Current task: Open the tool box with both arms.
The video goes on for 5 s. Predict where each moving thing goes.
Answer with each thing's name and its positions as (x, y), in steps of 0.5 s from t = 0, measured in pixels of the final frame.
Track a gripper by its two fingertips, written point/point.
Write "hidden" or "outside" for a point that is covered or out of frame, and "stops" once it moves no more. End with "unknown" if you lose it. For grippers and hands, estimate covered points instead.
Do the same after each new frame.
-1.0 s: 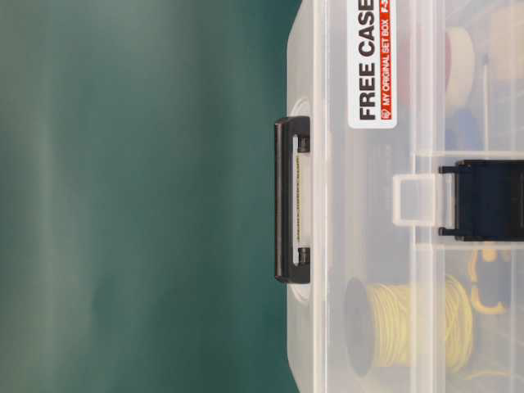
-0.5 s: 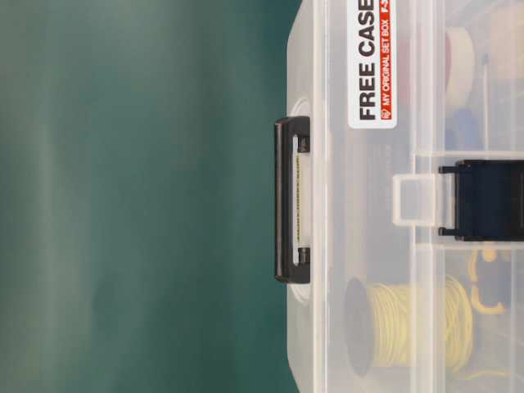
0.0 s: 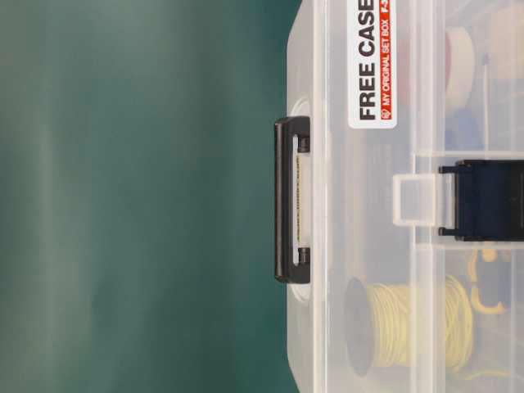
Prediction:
translucent plastic tool box: (404, 196) (404, 196) (405, 196) (405, 196) (393, 196) (378, 196) (365, 196) (355, 196) (344, 196) (347, 196) (351, 195)

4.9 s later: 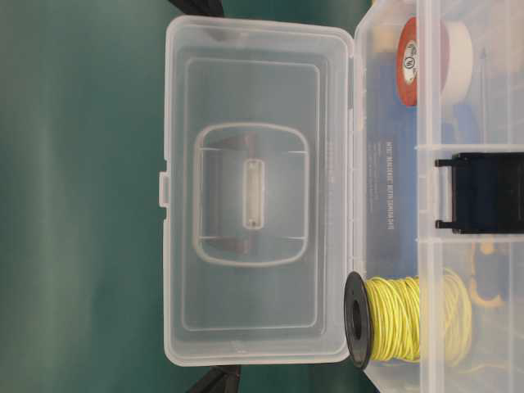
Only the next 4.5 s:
translucent plastic tool box: (350, 195) (355, 196) (356, 196) (379, 196) stops
left gripper: (237, 359)/(228, 360) (246, 355)/(238, 358) (257, 368)/(249, 366) outside outside outside outside outside outside outside
right gripper: (224, 38)/(215, 38) (240, 53)/(232, 53) (252, 43)/(244, 44) outside outside outside outside outside outside outside

